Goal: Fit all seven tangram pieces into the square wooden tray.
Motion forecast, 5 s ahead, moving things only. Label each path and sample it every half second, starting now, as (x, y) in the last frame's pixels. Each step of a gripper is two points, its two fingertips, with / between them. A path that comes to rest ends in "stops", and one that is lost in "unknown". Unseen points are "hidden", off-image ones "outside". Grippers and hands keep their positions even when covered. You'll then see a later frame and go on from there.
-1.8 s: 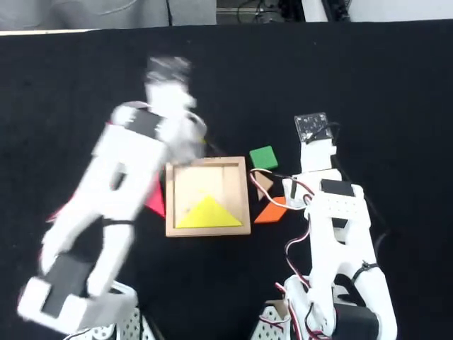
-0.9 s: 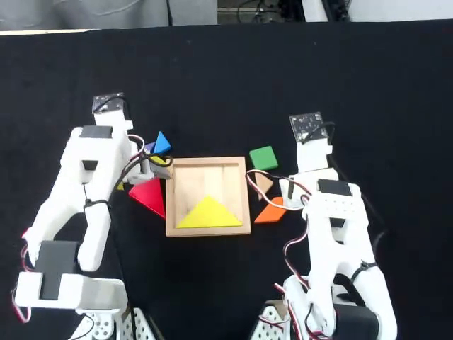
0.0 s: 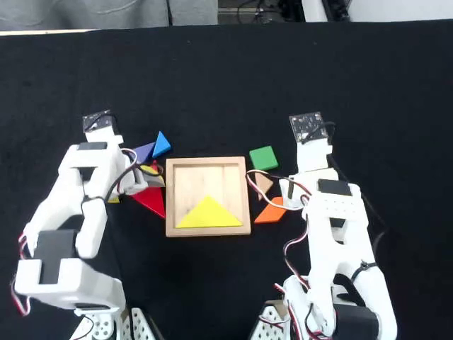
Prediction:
large red triangle: (150, 191) (150, 191) (144, 195) (138, 199) (134, 201) (133, 201) (134, 204) (134, 211) (140, 203) (162, 181) (175, 187)
left gripper: (115, 200)/(163, 184) (117, 199)/(164, 188) (119, 198)/(158, 190) (103, 199)/(134, 191) (95, 200)/(125, 191) (102, 201)/(140, 190) (107, 203)/(144, 195) (116, 206)/(145, 202) (129, 196)/(147, 194) (156, 176)/(170, 175) (169, 185)/(182, 185)

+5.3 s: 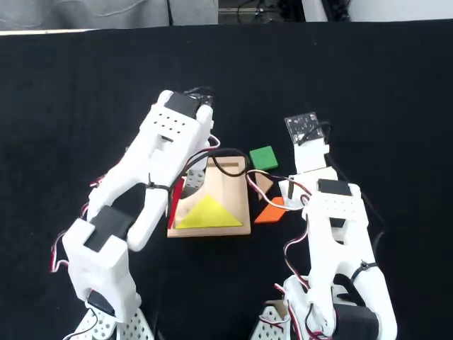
large red triangle: (177, 196) (183, 264) (183, 280) (184, 296) (184, 298) (184, 298) (184, 298) (187, 296) (192, 275) stops
left gripper: (171, 197)/(183, 197) (167, 203)/(179, 204) (148, 223)/(167, 229) (130, 244)/(155, 254) (146, 263)/(161, 284) (167, 279)/(169, 302) (173, 284)/(170, 311) (174, 285)/(177, 307) (170, 249)/(179, 263) (176, 244)/(187, 262) (179, 252)/(188, 284)

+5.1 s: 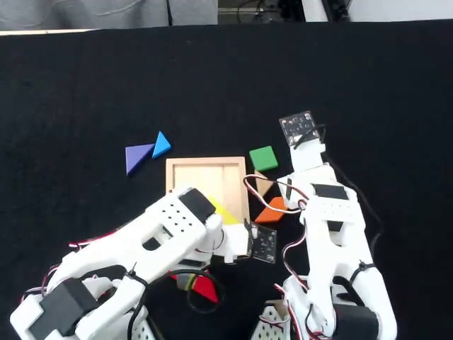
large red triangle: (193, 274) (195, 273) (199, 271) (208, 270) (228, 264) (229, 258) stops
left gripper: (179, 254)/(188, 288) (184, 257)/(194, 290) (190, 259)/(196, 291) (196, 258)/(197, 287) (204, 246)/(201, 268) (212, 240)/(207, 272) (223, 244)/(220, 285) (227, 244)/(224, 282) (230, 244)/(227, 278) (227, 239)/(226, 273) (224, 235)/(225, 269)
right gripper: (314, 203)/(304, 204) (328, 205)/(319, 205) (328, 205)/(319, 205) (328, 205)/(319, 205) (333, 205)/(324, 205) (346, 205)/(337, 205) (359, 205)/(350, 203) (367, 206)/(358, 204) (375, 207)/(367, 204) (394, 207)/(386, 204) (414, 208)/(406, 203)

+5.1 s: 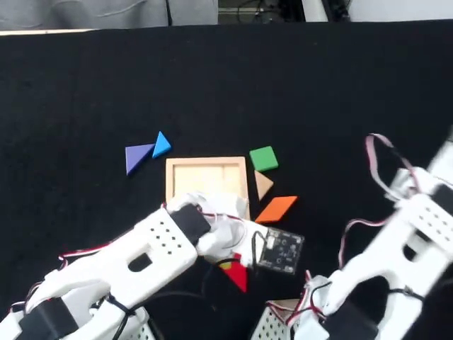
large red triangle: (229, 258) (229, 258) (229, 258) (232, 256) (234, 254) (236, 253) (236, 255) (236, 255) (237, 254) (238, 251) (239, 248)
left gripper: (224, 234)/(224, 268) (226, 241)/(222, 277) (230, 243)/(226, 281) (235, 244)/(232, 281) (231, 240)/(227, 273) (233, 240)/(231, 275) (234, 242)/(234, 279) (235, 242)/(234, 280) (235, 241)/(234, 278) (235, 240)/(234, 276) (235, 239)/(234, 274)
right gripper: (418, 208)/(410, 203) outside outside outside (450, 220)/(444, 214) stops

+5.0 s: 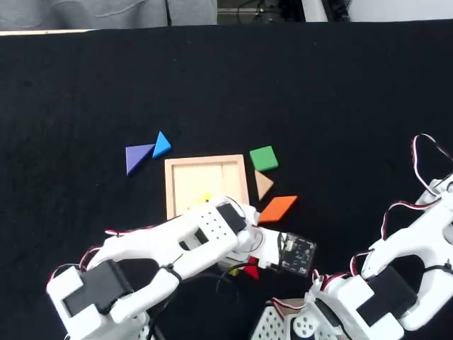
left gripper: (235, 239)/(234, 274) (237, 239)/(236, 273) (239, 236)/(239, 270) (242, 234)/(242, 266) (240, 235)/(240, 268) (238, 237)/(237, 271) (236, 239)/(234, 274) (228, 235)/(223, 265) (224, 232)/(220, 262) (230, 237)/(228, 273) (230, 237)/(228, 269)
right gripper: (450, 220)/(443, 213) (448, 217)/(441, 211) (446, 216)/(439, 210) (444, 216)/(437, 209) (444, 215)/(437, 209) (444, 215)/(437, 209) (444, 215)/(437, 209) (444, 215)/(437, 209) (443, 214)/(436, 208) (443, 215)/(436, 209) (448, 219)/(441, 213)

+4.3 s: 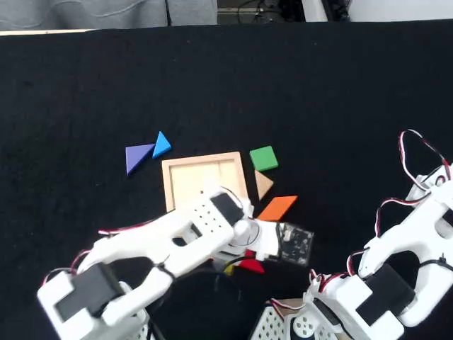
large red triangle: (235, 251) (235, 251) (236, 251) (236, 252) (237, 259) (236, 260) (236, 259) (223, 247) (201, 220) (197, 202) (198, 202)
left gripper: (230, 237)/(227, 274) (230, 237)/(228, 270) (230, 237)/(229, 267) (232, 238)/(230, 269) (237, 245)/(235, 276) (236, 246)/(234, 277) (236, 245)/(234, 276) (222, 232)/(220, 262) (198, 205)/(195, 233) (195, 188)/(193, 215) (191, 182)/(192, 205)
right gripper: (441, 213)/(434, 207) (446, 218)/(439, 211) (449, 220)/(442, 214) (449, 220)/(442, 214) (449, 220)/(442, 214) (448, 218)/(440, 212) (447, 217)/(440, 211) (447, 217)/(440, 211) (447, 217)/(440, 211) (440, 215)/(433, 209) (430, 210)/(423, 205)

